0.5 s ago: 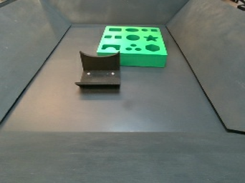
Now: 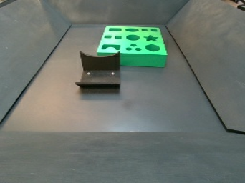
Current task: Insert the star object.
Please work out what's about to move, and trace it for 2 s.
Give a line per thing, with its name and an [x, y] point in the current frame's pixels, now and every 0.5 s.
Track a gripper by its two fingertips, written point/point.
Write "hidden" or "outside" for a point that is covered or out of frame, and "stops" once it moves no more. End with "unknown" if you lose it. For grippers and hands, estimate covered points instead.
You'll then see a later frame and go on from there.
brown star-shaped peg: hidden [152, 1] [149, 17] [152, 22] [154, 24]
robot gripper: outside outside [139, 17]/[155, 19] [143, 19]/[159, 21] [146, 21]/[162, 22]

